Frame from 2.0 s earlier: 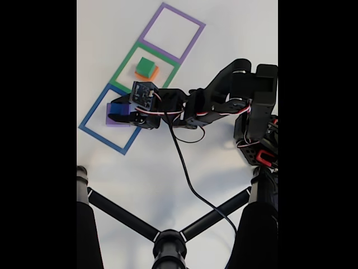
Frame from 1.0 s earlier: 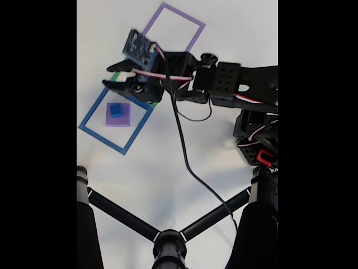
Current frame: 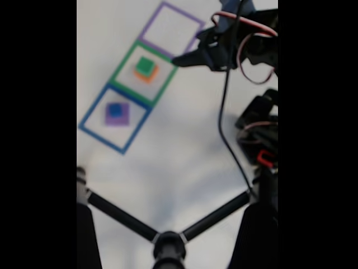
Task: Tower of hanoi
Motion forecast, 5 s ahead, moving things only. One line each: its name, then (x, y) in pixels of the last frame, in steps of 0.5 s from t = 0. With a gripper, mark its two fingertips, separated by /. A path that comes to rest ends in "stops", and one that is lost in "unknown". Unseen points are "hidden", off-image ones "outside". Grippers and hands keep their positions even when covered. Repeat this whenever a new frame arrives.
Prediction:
green cube: (146, 68) (146, 68) (146, 68) (146, 68) (146, 68) (146, 68) (146, 68) (145, 67) (144, 67) (135, 50) (167, 22)
black robot gripper: (196, 36)/(172, 61) (172, 43)/(150, 69) (163, 48)/(143, 74) (155, 52)/(136, 79) (152, 56)/(134, 83) (149, 57)/(133, 82) (146, 58)/(131, 80) (144, 58)/(133, 74) (143, 59)/(134, 73) (135, 41)/(125, 57) (166, 14)/(157, 28)

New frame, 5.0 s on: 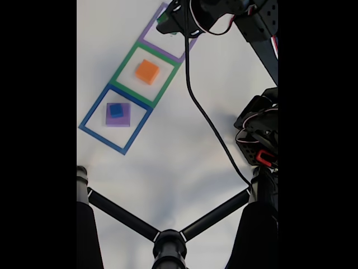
green cube: (167, 22) (173, 20) (175, 23) (176, 26) (178, 29) stops
black robot gripper: (166, 14)/(157, 28) (170, 8)/(163, 22) (174, 13)/(164, 24) (179, 17)/(166, 27) (181, 20)/(166, 29) (180, 18)/(160, 31) (178, 25)/(157, 40) (172, 46)/(157, 61) (166, 66)/(157, 81) (153, 78)/(146, 97) (135, 83)/(128, 109)

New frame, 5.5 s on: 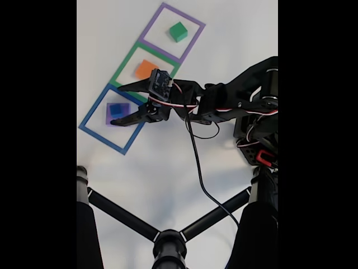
small blue cube: (116, 110) (116, 110) (116, 110) (116, 110) (116, 110) (116, 110) (116, 110) (116, 110) (117, 104) (123, 77) (137, 55)
black robot gripper: (117, 89)/(110, 122) (116, 95)/(110, 127) (114, 99)/(109, 131) (112, 101)/(107, 132) (112, 102)/(106, 130) (112, 103)/(108, 128) (112, 103)/(108, 123) (112, 104)/(109, 118) (114, 98)/(111, 111) (123, 72)/(118, 86) (138, 50)/(131, 64)

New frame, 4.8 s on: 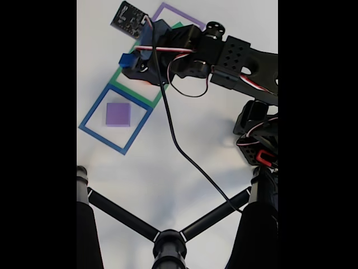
small blue cube: (127, 61) (152, 46) (177, 32) (201, 17) (192, 19) (183, 20) (180, 23) (179, 25) stops
black robot gripper: (128, 56)/(122, 71) (153, 42)/(145, 54) (179, 28)/(169, 37) (205, 13)/(192, 21) (196, 15)/(183, 22) (186, 16)/(174, 23) (184, 18)/(170, 26) (183, 20)/(167, 29) (181, 5)/(164, 14) (200, 15)/(186, 25) (207, 41)/(190, 57)

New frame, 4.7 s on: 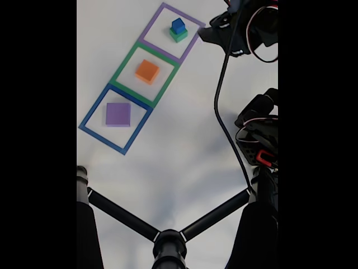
black robot gripper: (210, 22)/(198, 32) (205, 54)/(184, 75) (180, 49)/(157, 76) (171, 55)/(151, 83) (164, 59)/(145, 86) (158, 60)/(140, 87) (154, 62)/(138, 88) (152, 62)/(136, 86) (149, 62)/(135, 83) (149, 61)/(136, 80) (147, 57)/(134, 75)

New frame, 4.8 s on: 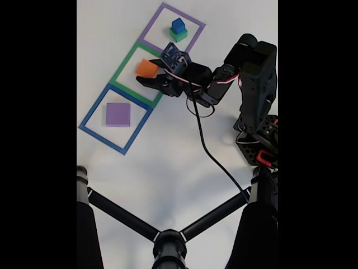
orange cube: (147, 70) (143, 62) (145, 61) (148, 61) (133, 82) (124, 101) (119, 108) (115, 110) stops
black robot gripper: (148, 61)/(136, 78) (145, 52)/(132, 70) (149, 50)/(136, 73) (152, 48)/(139, 76) (134, 69)/(125, 96) (122, 90)/(116, 112) (117, 97)/(111, 118) (113, 99)/(107, 120) (111, 99)/(106, 123) (109, 98)/(103, 125) (117, 68)/(113, 83)

